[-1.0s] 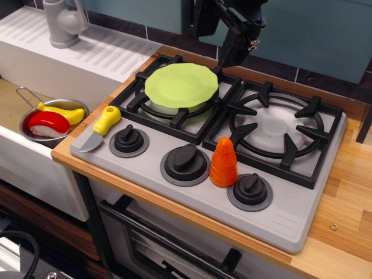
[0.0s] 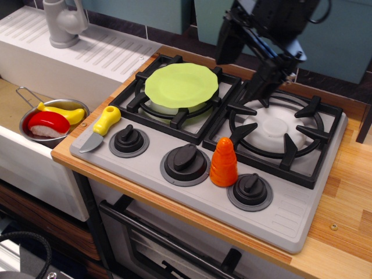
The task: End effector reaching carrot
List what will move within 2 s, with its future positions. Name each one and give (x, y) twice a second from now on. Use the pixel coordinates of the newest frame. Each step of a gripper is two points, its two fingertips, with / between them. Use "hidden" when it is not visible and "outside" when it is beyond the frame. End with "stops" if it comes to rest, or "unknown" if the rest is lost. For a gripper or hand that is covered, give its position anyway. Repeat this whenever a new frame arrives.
black robot gripper: (222, 63)/(249, 99) (207, 83)/(235, 120) (201, 113)/(230, 153) (210, 132)/(239, 172) (217, 143)/(246, 184)

